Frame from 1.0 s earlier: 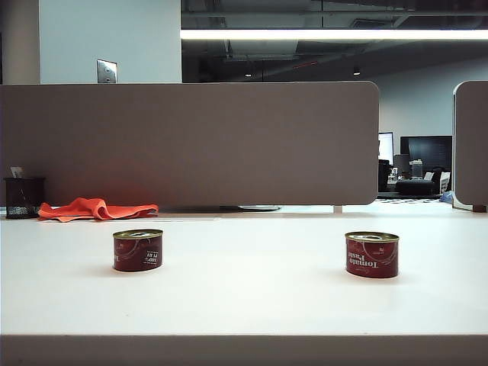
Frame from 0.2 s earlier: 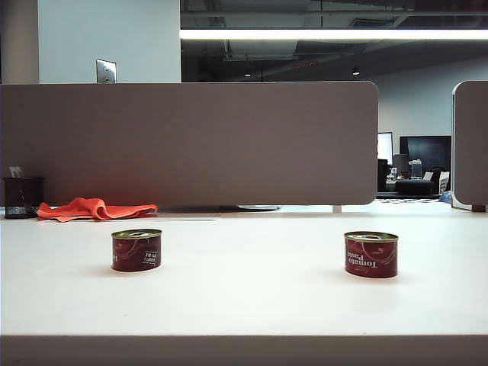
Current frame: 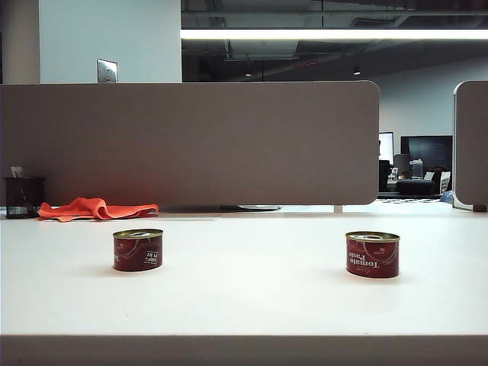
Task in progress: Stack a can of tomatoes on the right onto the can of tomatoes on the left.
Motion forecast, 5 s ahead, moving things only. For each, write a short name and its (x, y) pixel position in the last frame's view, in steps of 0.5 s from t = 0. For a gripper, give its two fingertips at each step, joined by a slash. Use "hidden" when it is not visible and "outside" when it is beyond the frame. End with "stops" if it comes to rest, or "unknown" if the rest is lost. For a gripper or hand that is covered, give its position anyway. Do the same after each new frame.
red tomato paste can: (372, 255) (372, 255) (372, 255) (372, 255) (372, 255) (372, 255) (372, 255) (374, 254) (376, 253) (318, 196) (222, 167)
robot's right gripper: outside outside outside (398, 79)/(425, 78) (338, 166)/(395, 177) (344, 208)/(404, 214) (344, 233)/(406, 239) (345, 253)/(408, 256) (353, 250)/(393, 252) (324, 213)/(361, 213) (184, 140)/(222, 144)

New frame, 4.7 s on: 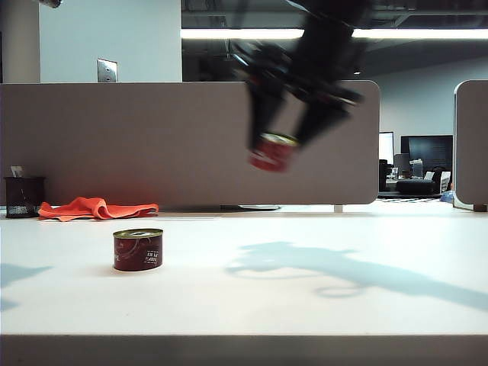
red tomato paste can: (273, 152) (176, 180) (141, 205) (139, 219) stops
robot's right gripper: (250, 144)/(285, 150) (131, 169)/(171, 170) (119, 213)/(163, 209) (115, 191)/(167, 188) (247, 13)/(247, 13) outside outside outside outside outside outside

